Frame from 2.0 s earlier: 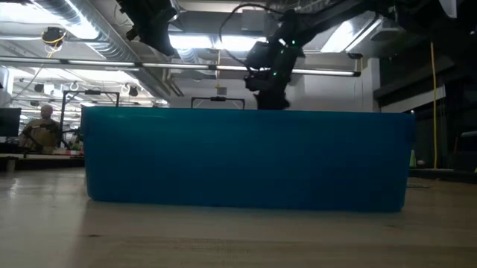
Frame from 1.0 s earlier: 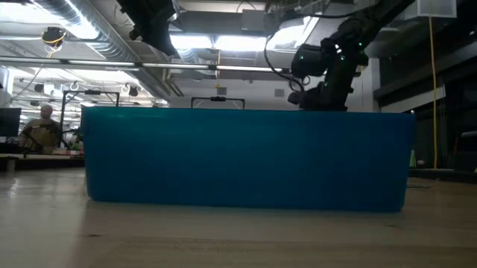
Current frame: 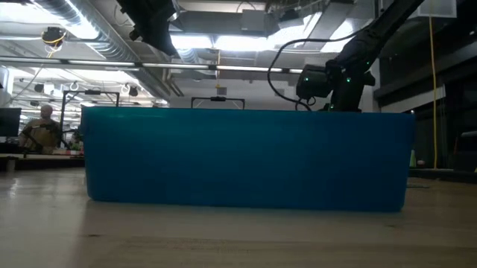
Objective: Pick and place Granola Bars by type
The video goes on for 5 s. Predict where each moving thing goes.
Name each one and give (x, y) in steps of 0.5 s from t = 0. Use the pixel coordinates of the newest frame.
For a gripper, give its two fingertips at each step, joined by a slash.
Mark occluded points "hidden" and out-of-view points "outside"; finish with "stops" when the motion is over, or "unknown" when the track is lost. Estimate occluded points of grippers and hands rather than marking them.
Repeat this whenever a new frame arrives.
wrapped granola bar: hidden hidden (330, 99) (309, 83) (274, 96) hidden hidden hidden hidden hidden hidden
robot's left gripper: (172, 55)/(175, 54) (172, 55)/(175, 54) (172, 55)/(175, 54) (172, 55)/(175, 54) (173, 54)/(176, 53) (174, 54)/(177, 53) (174, 54)/(176, 53) (166, 49)/(169, 46) outside outside outside
robot's right gripper: (314, 170)/(331, 174) (321, 171)/(322, 171) (322, 103)/(323, 103) (299, 81)/(300, 81) (263, 90)/(263, 91) (257, 131)/(257, 131) (251, 107)/(253, 109) (262, 52)/(265, 55) (346, 23)/(346, 23) (377, 44)/(377, 44) (377, 43)/(377, 43)

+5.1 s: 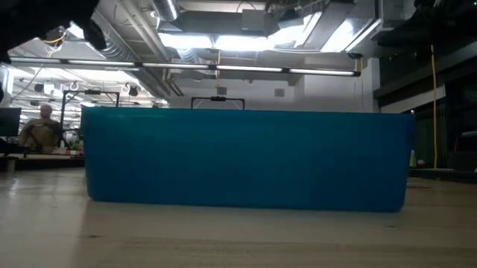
robot's left gripper: outside (121, 60)/(121, 59) (118, 68)/(118, 68) stops
robot's right gripper: (377, 43)/(377, 43) (379, 42)/(379, 43) (379, 44)/(379, 44) (369, 37)/(369, 37) (387, 49)/(387, 49) (386, 63)/(384, 65) stops

